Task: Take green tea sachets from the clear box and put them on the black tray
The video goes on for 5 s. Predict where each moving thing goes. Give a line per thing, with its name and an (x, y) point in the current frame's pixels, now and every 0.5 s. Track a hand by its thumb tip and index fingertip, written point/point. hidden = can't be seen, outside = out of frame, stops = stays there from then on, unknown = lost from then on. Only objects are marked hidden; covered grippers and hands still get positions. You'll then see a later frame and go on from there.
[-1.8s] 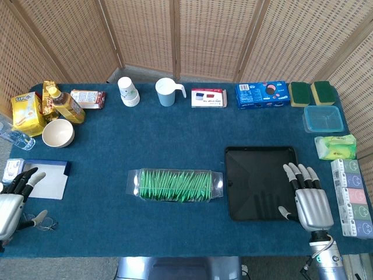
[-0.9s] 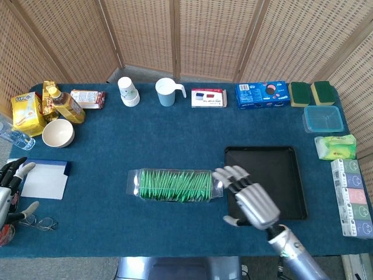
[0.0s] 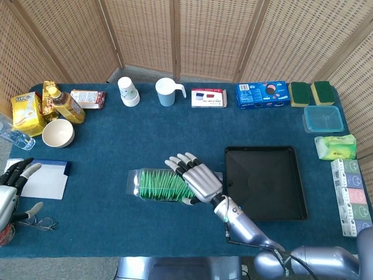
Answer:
clear plastic box with hinged lid: (175, 185) (175, 184) (175, 184) (177, 179) (180, 178) (182, 177) (183, 175) stops
left robot hand: (42, 204)/(41, 164) (43, 205)/(42, 166) (44, 205)/(43, 166) (42, 206)/(41, 167) (41, 206)/(39, 168) (40, 207)/(38, 169) (39, 209)/(37, 170) (38, 210)/(36, 171) (41, 209)/(39, 171) stops
right robot hand: (183, 199)/(166, 162) (184, 183)/(169, 152) (186, 171)/(173, 143) (186, 156)/(182, 144) (190, 152)/(189, 143) (195, 151)/(189, 136) (198, 153)/(185, 129) (194, 165)/(177, 135) (198, 186)/(174, 153) (191, 186)/(173, 164) (186, 186)/(171, 170)

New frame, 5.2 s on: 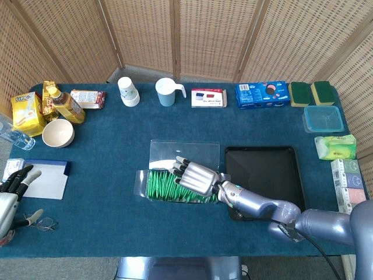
green tea sachet: (180, 186) (179, 186) (179, 186) (179, 186) (179, 186) (179, 186) (178, 186) (177, 181) (167, 173) stops
green tea sachet: (185, 187) (185, 187) (185, 187) (185, 187) (185, 187) (185, 187) (184, 186) (185, 183) (194, 175) (214, 167) (246, 165)
green tea sachet: (188, 187) (188, 187) (188, 187) (188, 187) (188, 187) (187, 187) (187, 187) (187, 184) (195, 175) (215, 168) (247, 166)
green tea sachet: (191, 187) (191, 187) (191, 187) (191, 187) (191, 187) (190, 187) (189, 187) (188, 184) (196, 176) (215, 169) (248, 167)
left robot hand: (43, 210)/(41, 171) (41, 210)/(40, 171) (41, 209)/(40, 171) (41, 209)/(39, 170) (41, 209)/(38, 170) (41, 208)/(38, 169) (40, 208)/(37, 168) (41, 207)/(37, 167) (43, 206)/(38, 166) (45, 205)/(41, 165) (48, 205)/(45, 164)
right robot hand: (185, 186)/(170, 171) (184, 186)/(169, 171) (185, 187)/(170, 171) (184, 187)/(169, 171) (184, 187)/(169, 172) (186, 188)/(171, 175) (189, 190)/(175, 179) (196, 189)/(180, 175) (209, 183)/(194, 165) (229, 178)/(217, 158) (261, 178)/(253, 156)

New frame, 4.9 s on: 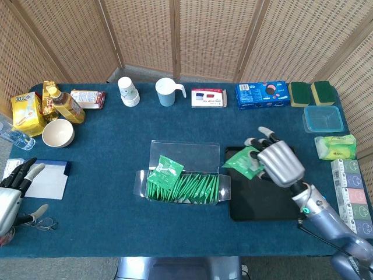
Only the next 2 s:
green tea sachet: (242, 162) (258, 174) (234, 159) (237, 160) (238, 160)
green tea sachet: (244, 163) (259, 175) (251, 183) (250, 181) (249, 180)
green tea sachet: (245, 164) (259, 176) (254, 188) (249, 194) (248, 196)
left robot hand: (47, 205)/(44, 164) (51, 205)/(48, 164) (47, 207)/(45, 166) (43, 212)/(39, 172) (40, 220)/(33, 180)
right robot hand: (259, 176)/(250, 153) (272, 185)/(265, 165) (269, 176)/(257, 142) (287, 178)/(285, 141) (301, 190)/(307, 152)

